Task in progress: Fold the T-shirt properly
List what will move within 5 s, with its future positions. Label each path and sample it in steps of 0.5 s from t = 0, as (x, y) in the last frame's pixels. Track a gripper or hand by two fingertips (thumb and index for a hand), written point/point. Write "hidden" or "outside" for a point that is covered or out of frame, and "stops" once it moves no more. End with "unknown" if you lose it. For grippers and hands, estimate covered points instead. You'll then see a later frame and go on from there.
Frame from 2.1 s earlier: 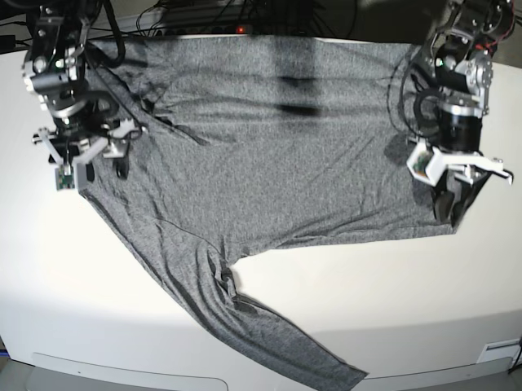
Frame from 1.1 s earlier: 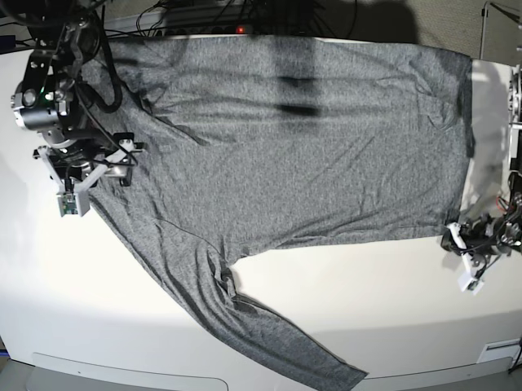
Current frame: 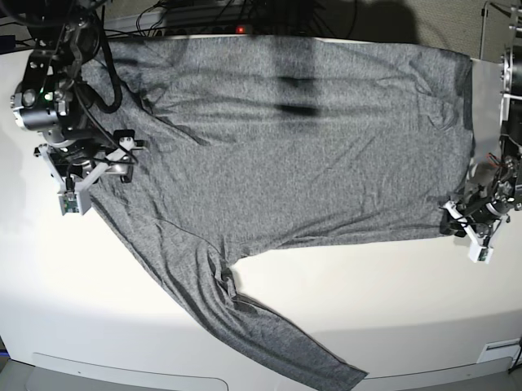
robot's left gripper: (440, 219)/(431, 216) (435, 220)/(434, 219) (433, 221)/(431, 220) (426, 225)/(425, 225) (426, 225)/(425, 224) (426, 225)/(425, 224) (426, 225)/(425, 224) (426, 225)/(425, 224) (420, 244)/(419, 243) (440, 244)/(439, 243) (436, 229)/(435, 228)
robot's right gripper: (127, 190)/(99, 194) (127, 221)/(97, 225) (145, 268)/(122, 267) (158, 316)/(137, 313) (157, 286)/(135, 288) (152, 260)/(131, 262) (147, 256)/(146, 256) (134, 264)/(133, 264) (139, 278)/(138, 278) (145, 258)/(145, 258) (120, 234)/(119, 234)

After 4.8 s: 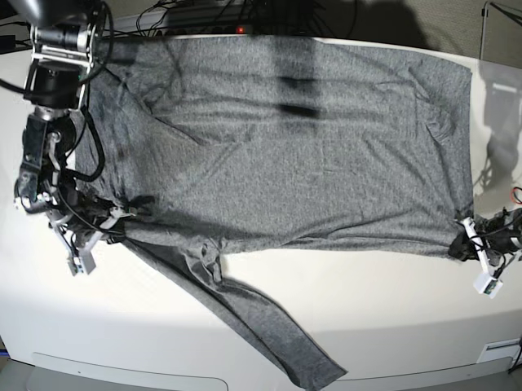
gray long-sleeved T-shirt: (268, 160) (266, 154) (263, 146) (258, 133) (252, 120) (249, 118) (249, 116) stops
robot's left gripper: (447, 248)/(446, 248) (434, 217)/(433, 216) (453, 209)/(452, 208) (455, 186)/(454, 184) (457, 148)/(456, 146) (456, 125)/(455, 123) (457, 119)/(456, 117) (437, 103)/(436, 102) stops
robot's right gripper: (124, 249)/(124, 249) (122, 227)/(122, 227) (125, 239)/(125, 239) (107, 212)/(107, 213) (68, 177)/(67, 177) (75, 144)/(75, 144) (75, 132)/(75, 132) (70, 126)/(69, 126) (72, 115)/(71, 115) (66, 116)/(66, 116) (71, 115)/(61, 119)

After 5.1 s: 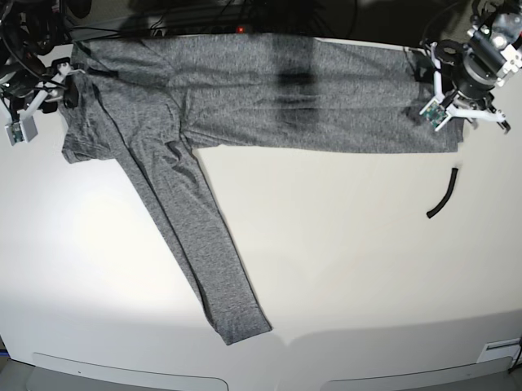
human hand: outside outside outside outside outside (30, 222)/(9, 188) (4, 266)/(0, 236) outside outside outside outside
robot's left gripper: (444, 111)/(437, 104) (449, 116)/(437, 102) (436, 201)/(423, 187) (430, 198)/(417, 187) (440, 206)/(428, 198) outside outside (451, 253)/(439, 250) (424, 254)/(412, 251) (427, 253)/(414, 250) (411, 267)/(399, 263)
robot's right gripper: (75, 114)/(57, 120) (76, 119)/(55, 127) (129, 223)/(108, 231) (198, 267)/(176, 275) (205, 318)/(186, 318) (205, 322)/(186, 322) (205, 334)/(185, 334) (197, 317)/(178, 314) (241, 274)/(223, 272) (299, 243)/(281, 246) (326, 193)/(313, 194)

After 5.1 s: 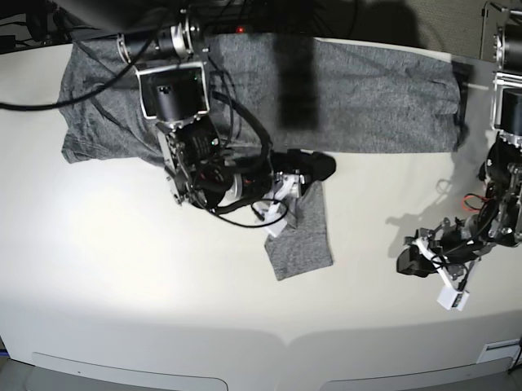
robot's left gripper: (407, 268)/(395, 264) (399, 278)/(387, 273) (322, 280)/(308, 273) (323, 251)/(310, 246) (373, 234)/(361, 229) (371, 249)/(358, 244) (297, 247)/(285, 240) (326, 237)/(314, 231) (371, 220)/(359, 216) (376, 186)/(364, 180) (409, 220)/(397, 211)
robot's right gripper: (334, 183)/(321, 185) (318, 237)/(299, 247) (180, 260)/(162, 261) (146, 224)/(129, 226) (141, 248)/(123, 252) stops

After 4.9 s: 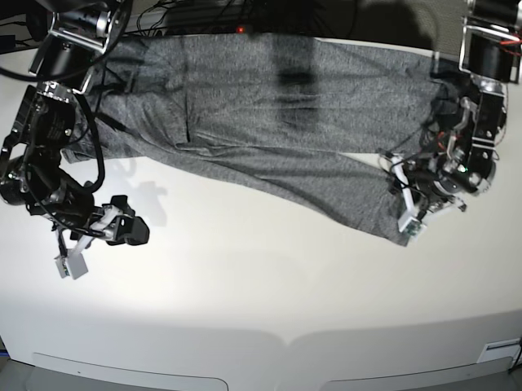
robot's left gripper: (403, 197)/(391, 189) (409, 269)/(397, 260) (399, 248)/(387, 243) (402, 243)/(383, 233) (392, 225)/(391, 224) (393, 225)/(391, 225) (393, 225)/(391, 225) (393, 225)/(391, 225) (396, 228)/(395, 227) (413, 235)/(412, 234) (438, 205)/(437, 204)
robot's right gripper: (141, 248)/(123, 252) (144, 241)/(126, 245) (147, 239)/(129, 243) (149, 237)/(132, 242) (153, 236)/(135, 241) (208, 194)/(192, 210) (220, 179)/(205, 196) (220, 185)/(218, 187) (218, 205)/(217, 206) (202, 214)/(201, 215) (195, 169)/(195, 170)

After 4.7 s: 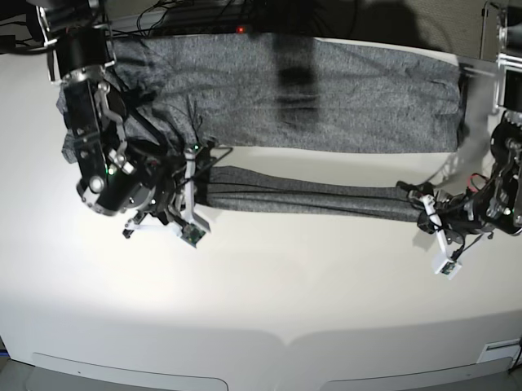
gray long-sleeved T-shirt: (264, 106) (261, 101) (259, 97) (258, 95) (258, 95) (258, 95) (258, 95) (258, 95) (258, 95) (259, 97) (262, 133)
robot's left gripper: (419, 221)/(418, 220) (443, 183)/(442, 182) (441, 141)/(440, 140) (442, 122)/(441, 121) (419, 130)/(417, 129) (418, 119)/(417, 118) (415, 125)/(414, 124) (414, 127)/(413, 126) (419, 134)/(411, 128) (398, 127)/(390, 121) (393, 152)/(386, 148)
robot's right gripper: (197, 205)/(197, 206) (189, 155)/(188, 156) (166, 113)/(165, 114) (168, 94)/(167, 96) (179, 97)/(178, 98) (189, 93)/(188, 94) (211, 118)/(210, 119) (212, 117)/(197, 128) (185, 151)/(168, 160) (188, 121)/(172, 129) (189, 158)/(174, 163)

